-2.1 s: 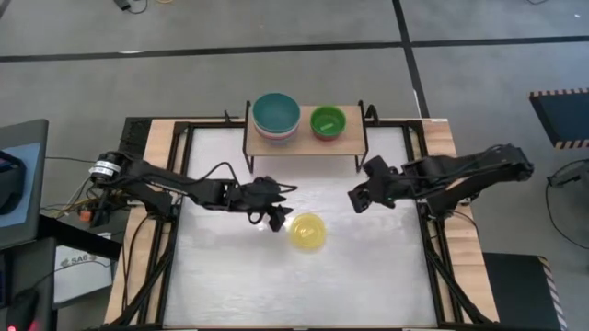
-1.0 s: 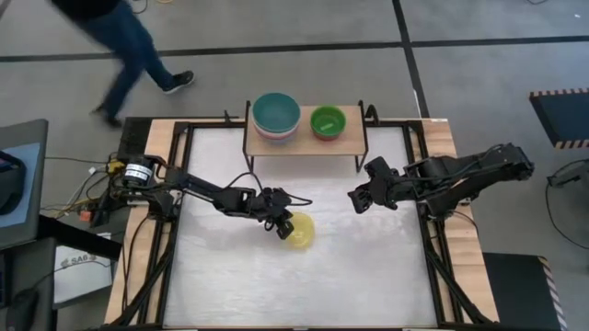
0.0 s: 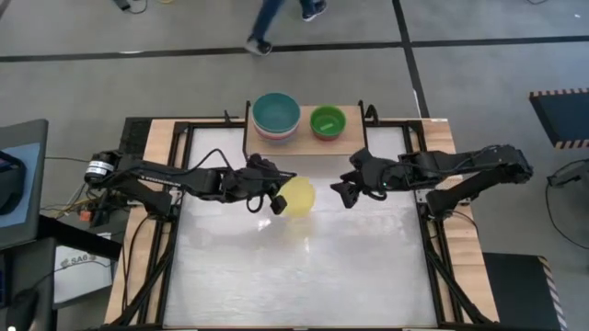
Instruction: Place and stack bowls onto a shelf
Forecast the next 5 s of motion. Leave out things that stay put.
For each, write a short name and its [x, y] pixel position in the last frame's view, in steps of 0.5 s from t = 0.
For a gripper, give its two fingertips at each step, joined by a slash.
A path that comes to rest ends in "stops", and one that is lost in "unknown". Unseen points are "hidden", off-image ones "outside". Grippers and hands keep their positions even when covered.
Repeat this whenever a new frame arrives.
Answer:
translucent yellow bowl: [296, 196] [303, 179] [315, 171] [321, 152] [331, 131] [336, 115] [328, 118] stops
robot's left gripper: [290, 178]/[290, 178] [296, 161]/[296, 161] [309, 152]/[309, 152] [310, 140]/[312, 145] [303, 117]/[308, 127] [299, 109]/[305, 119] [291, 114]/[298, 124] [285, 111]/[292, 121] [253, 99]/[261, 109] [261, 151]/[263, 160] [244, 172]/[244, 172]
robot's right gripper: [331, 188]/[340, 179] [316, 178]/[325, 170] [321, 165]/[328, 160] [331, 145]/[332, 145] [344, 118]/[344, 118] [344, 114]/[344, 114] [336, 109]/[343, 108] [332, 105]/[341, 105] [323, 123]/[327, 121] [326, 144]/[326, 144] [349, 183]/[348, 182]

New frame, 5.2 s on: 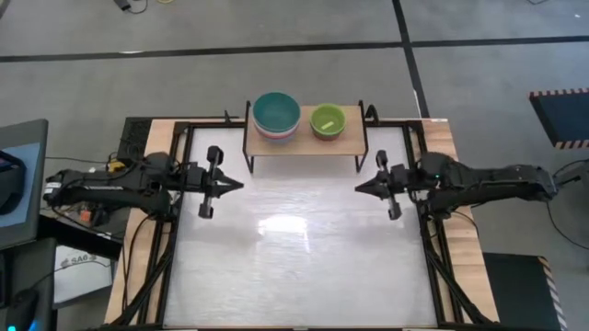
robot's left gripper: [244, 183]/[243, 183] [239, 187]/[239, 187] [223, 185]/[223, 185] [226, 187]/[226, 187] [231, 194]/[231, 194] stops
robot's right gripper: [355, 188]/[355, 188] [361, 190]/[361, 190] [368, 184]/[368, 184] [370, 191]/[370, 191] [375, 199]/[375, 199] [371, 204]/[371, 203] stops

